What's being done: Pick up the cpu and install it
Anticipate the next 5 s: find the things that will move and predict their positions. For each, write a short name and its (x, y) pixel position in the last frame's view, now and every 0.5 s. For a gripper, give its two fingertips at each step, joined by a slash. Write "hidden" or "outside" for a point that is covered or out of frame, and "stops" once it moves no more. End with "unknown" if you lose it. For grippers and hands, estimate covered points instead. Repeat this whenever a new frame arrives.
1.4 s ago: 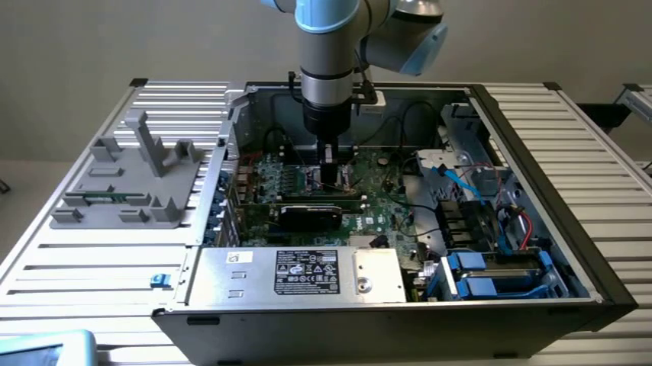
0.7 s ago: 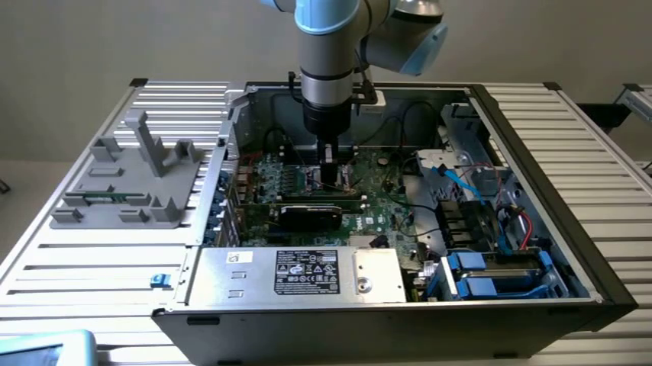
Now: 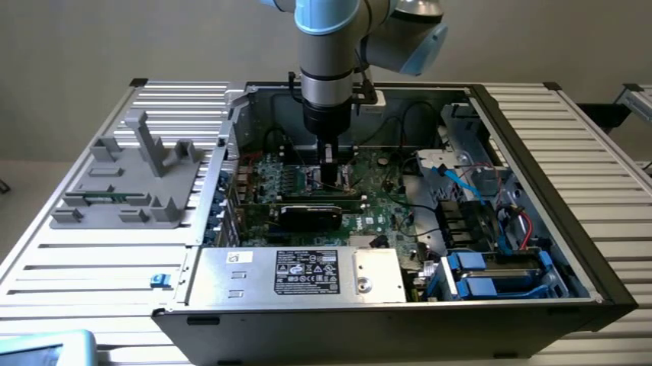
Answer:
gripper: (328, 187)/(327, 167) (328, 188)/(327, 167) (328, 188)/(327, 168) (328, 188)/(327, 167) (327, 186)/(326, 165) (328, 181)/(326, 161) (328, 178)/(327, 157) (328, 176)/(327, 156) (328, 170)/(327, 150) (329, 166)/(327, 146) (329, 163)/(327, 142)

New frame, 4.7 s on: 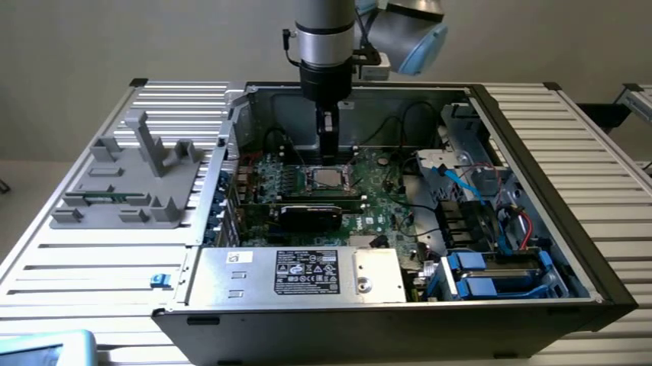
gripper: (329, 164)/(327, 144) (329, 163)/(327, 142) (329, 163)/(327, 142) (327, 161)/(326, 145) (327, 158)/(326, 150) (326, 155)/(326, 153) (326, 154)/(326, 154) (326, 154)/(326, 154) (326, 154)/(326, 154) (324, 154)/(324, 154) (315, 155)/(315, 154)

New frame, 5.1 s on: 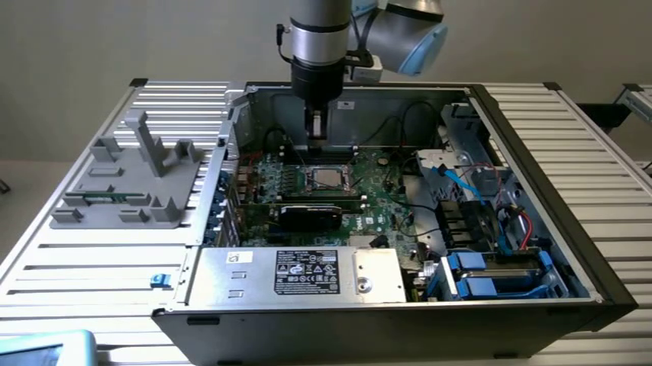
gripper: (314, 155)/(314, 155) (313, 158)/(313, 158) (312, 161)/(312, 161) (312, 165)/(312, 164) (310, 168)/(310, 168) (308, 172)/(308, 171) (307, 175)/(307, 175) (307, 179)/(307, 178) stops

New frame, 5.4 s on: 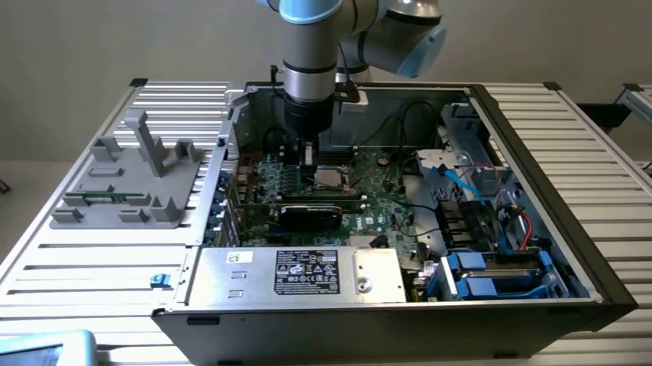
gripper: (308, 181)/(308, 181) (308, 182)/(308, 181) (309, 182)/(309, 181) (309, 182)/(309, 181) (311, 182)/(311, 181) (312, 182)/(312, 181) (312, 178)/(312, 178) (312, 174)/(312, 173) (316, 170)/(316, 170) (323, 166)/(323, 166) (331, 163)/(331, 163)

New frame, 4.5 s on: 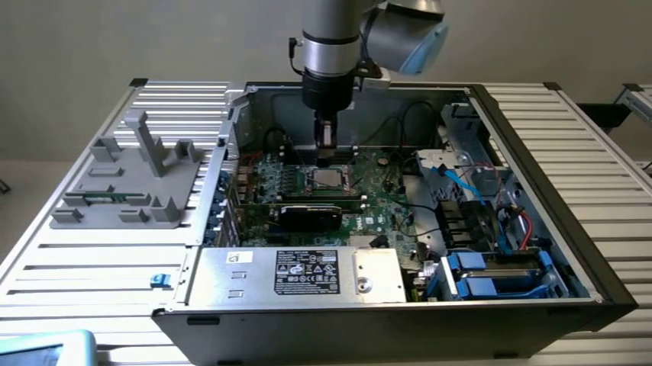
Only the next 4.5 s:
gripper: (323, 166)/(323, 166) (331, 163)/(331, 163) (339, 161)/(339, 161) (347, 160)/(347, 159) (356, 158)/(356, 157) (366, 152)/(366, 152) (379, 151)/(379, 151) (383, 154)/(383, 154) (382, 158)/(382, 158) (381, 161)/(381, 161)

